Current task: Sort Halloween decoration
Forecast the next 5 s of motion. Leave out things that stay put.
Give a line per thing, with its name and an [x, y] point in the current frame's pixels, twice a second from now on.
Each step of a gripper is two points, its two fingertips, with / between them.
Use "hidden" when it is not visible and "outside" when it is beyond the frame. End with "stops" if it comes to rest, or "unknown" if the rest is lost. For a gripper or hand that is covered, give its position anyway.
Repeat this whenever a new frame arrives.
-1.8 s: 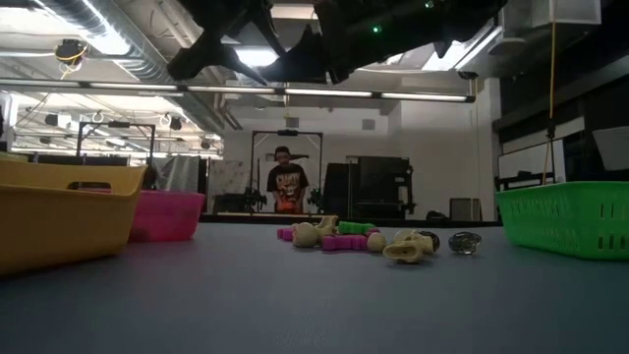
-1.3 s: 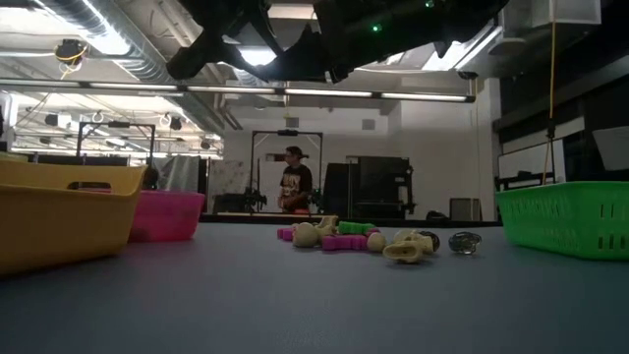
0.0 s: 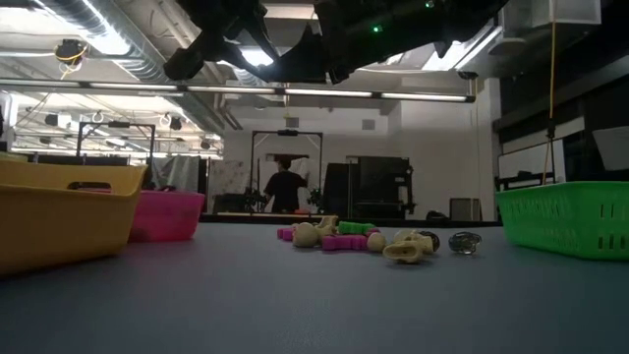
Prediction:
beige skull ring: hidden hidden hidden [222, 237] [222, 237] [222, 237] [222, 237] [224, 237] [225, 237] [233, 221] [218, 157]
robot's left gripper: [272, 83]/[281, 73] [272, 83]/[281, 74] [270, 85]/[280, 76] [250, 91]/[255, 83] [248, 120]/[250, 109] [243, 193]/[227, 195] [234, 230]/[215, 234] [233, 239]/[217, 243] [228, 240]/[220, 242] [229, 237]/[223, 238] [248, 149]/[244, 147]
robot's right gripper: [264, 74]/[267, 75] [261, 69]/[265, 73] [260, 68]/[266, 73] [334, 115]/[331, 116] [365, 128]/[360, 130] stops

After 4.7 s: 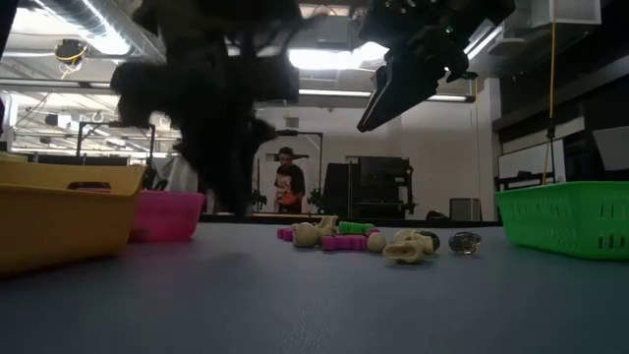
beige skull ring: [239, 208] [204, 122] hidden hidden hidden hidden hidden hidden hidden hidden hidden
robot's left gripper: [248, 209]/[243, 209] [199, 129]/[194, 127] [56, 145]/[49, 146] [40, 155]/[30, 157] [47, 155]/[25, 160] [50, 156]/[30, 162] [57, 160]/[38, 165] [60, 162]/[42, 167] [62, 163]/[44, 169] [68, 158]/[54, 163] [152, 98]/[147, 95]
robot's right gripper: [365, 129]/[360, 130] [365, 129]/[360, 130] [365, 129]/[360, 130] [365, 129]/[360, 130] [365, 129]/[360, 130] [351, 123]/[348, 126] [317, 190]/[322, 189] [314, 236]/[320, 231] [316, 238]/[320, 235] [318, 237]/[318, 237] [318, 219]/[318, 218]

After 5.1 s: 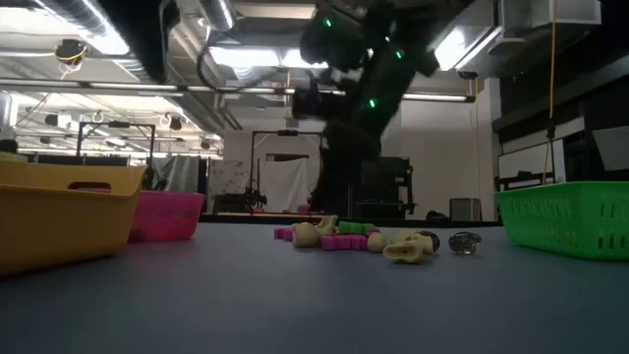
pink Halloween toy: [310, 209] [257, 122] [223, 65] [218, 53] [209, 42] [182, 38] [155, 34] hidden hidden hidden hidden
robot's left gripper: [166, 85]/[161, 79] [199, 59]/[194, 44] [213, 60]/[210, 48] [215, 59]/[213, 49] [214, 57]/[213, 53] [214, 56]/[213, 54] [165, 54]/[163, 50] outside outside outside outside
robot's right gripper: [313, 206]/[313, 206] [257, 101]/[256, 104] [232, 60]/[232, 63] [223, 34]/[223, 38] [224, 34]/[223, 38] [225, 34]/[223, 39] [234, 53]/[232, 79] [259, 115]/[262, 130] [264, 134]/[268, 140] [285, 162]/[290, 163] [291, 171]/[302, 175]

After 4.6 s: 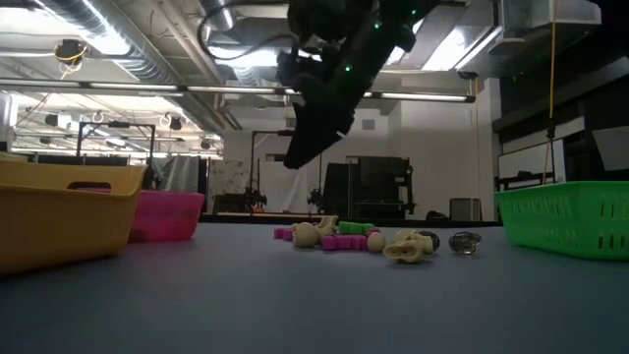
pink Halloween toy: [287, 234] [287, 234] [287, 234] [287, 234] [287, 234] [287, 234] [287, 234] [287, 234] [273, 234] stops
robot's left gripper: outside outside outside outside outside outside outside [11, 42]/outside [143, 31]/[146, 22] [180, 35]/[190, 27] [224, 3]/outside
robot's right gripper: [288, 166]/[295, 167] [291, 180]/[302, 183] [287, 226]/[300, 226] [288, 238]/[301, 237] [303, 224]/[315, 223] [309, 227]/[320, 226] [313, 234]/[317, 233] [303, 232]/[307, 232] [236, 183]/[238, 184] [189, 122]/[192, 124] [138, 103]/[140, 106]

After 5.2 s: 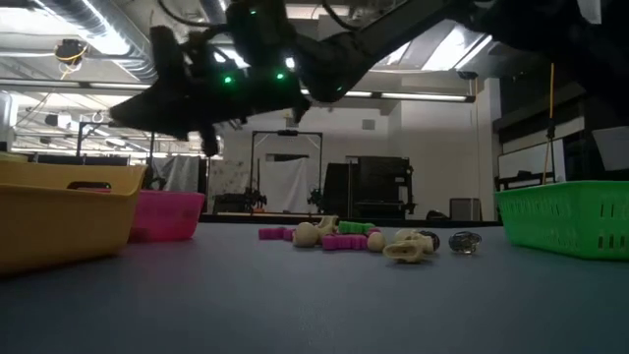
robot's left gripper: outside outside outside outside outside [283, 7]/outside [263, 102]/[273, 94] [266, 176]/[277, 170] [272, 199]/[279, 195] [273, 213]/[279, 212] [267, 238]/[272, 240]
robot's right gripper: [113, 112]/[116, 115] [52, 100]/[57, 104] [64, 104]/[74, 111] [65, 120]/[88, 135] [241, 105]/[243, 115] [358, 31]/[353, 46] outside/[420, 12] [437, 83]/[432, 97] [432, 119]/[428, 132] [423, 108]/[419, 122] [423, 107]/[419, 121]

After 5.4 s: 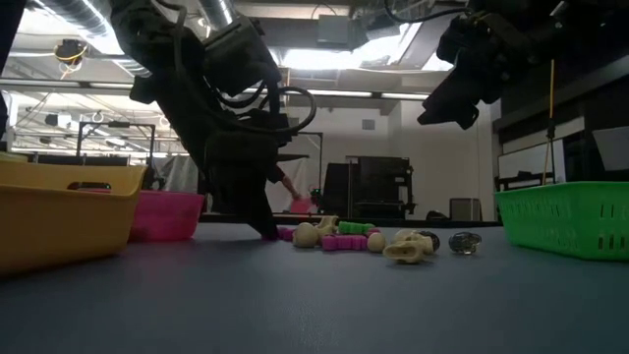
pink Halloween toy: [275, 234] [273, 223] [270, 213] [261, 193] [112, 79] hidden hidden hidden hidden hidden hidden
robot's left gripper: [267, 239]/[270, 241] [267, 240]/[269, 241] [268, 239]/[268, 239] [263, 194]/[264, 193] [86, 67]/[84, 63] outside outside outside outside outside outside
robot's right gripper: [423, 107]/[419, 121] [423, 107]/[419, 121] [423, 107]/[419, 121] [422, 106]/[419, 120] [422, 107]/[419, 121] [422, 107]/[419, 121] [422, 108]/[419, 121] [422, 107]/[419, 121] [424, 48]/[414, 68] [444, 123]/[429, 132] [461, 206]/[442, 206]

